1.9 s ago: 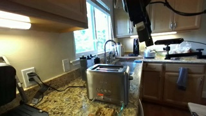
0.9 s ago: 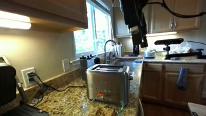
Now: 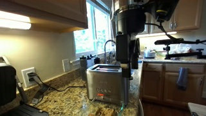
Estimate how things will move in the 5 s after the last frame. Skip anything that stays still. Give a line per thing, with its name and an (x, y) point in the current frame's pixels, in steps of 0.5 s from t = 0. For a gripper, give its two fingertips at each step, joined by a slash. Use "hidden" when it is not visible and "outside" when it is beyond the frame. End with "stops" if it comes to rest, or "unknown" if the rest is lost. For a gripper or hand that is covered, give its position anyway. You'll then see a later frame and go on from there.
gripper: (134, 69)/(127, 77) (134, 70)/(126, 78) (127, 76)/(119, 88) (118, 89)/(108, 104) (115, 97)/(106, 114) (115, 97)/(106, 114) (113, 96)/(104, 113) (109, 102)/outside (103, 107)/outside (98, 110)/outside (95, 115)/outside

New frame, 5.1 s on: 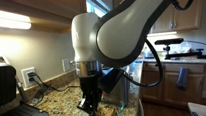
slice of bread: (99, 113) (98, 111) (96, 108) (94, 99) (92, 86) (95, 72) (101, 65) (106, 60) (109, 60) (107, 64) hidden
gripper: (95, 115)/outside (93, 111)/(92, 113) (92, 102)/(90, 104) (88, 91)/(87, 93) (86, 78)/(84, 79) (90, 66)/(89, 67) (97, 58)/(96, 59) (102, 54)/(101, 55) (106, 55)/(105, 55) (104, 59)/(103, 59) (103, 60)/(100, 62)

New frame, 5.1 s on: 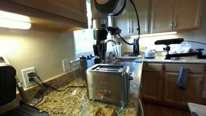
gripper: (103, 60)/(100, 62) (107, 56)/(102, 59) (107, 57)/(102, 60) (107, 56)/(102, 60) (111, 50)/(105, 53) (117, 47)/(112, 49) (125, 45)/(120, 48) (134, 45)/(130, 47) (135, 46)/(131, 48) (135, 46)/(131, 49) (135, 43)/(131, 45)

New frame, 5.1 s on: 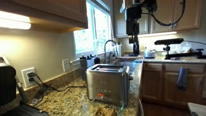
gripper: (136, 42)/(132, 43) (141, 42)/(137, 43) (142, 51)/(139, 53) (140, 58)/(137, 61) (140, 59)/(136, 63) (140, 60)/(136, 64) (138, 64)/(134, 68) (137, 71)/(134, 75) (134, 75)/(134, 76) (131, 77)/(131, 77) (130, 78)/(130, 78)

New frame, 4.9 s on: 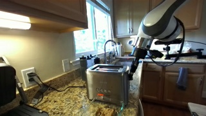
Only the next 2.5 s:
toaster lever: (131, 79) (130, 85) (130, 87) stops
gripper: (130, 77)/(130, 77) (130, 84)/(130, 84) (129, 87)/(130, 88) (129, 85)/(129, 85) (131, 74)/(131, 75) (137, 66)/(139, 68)

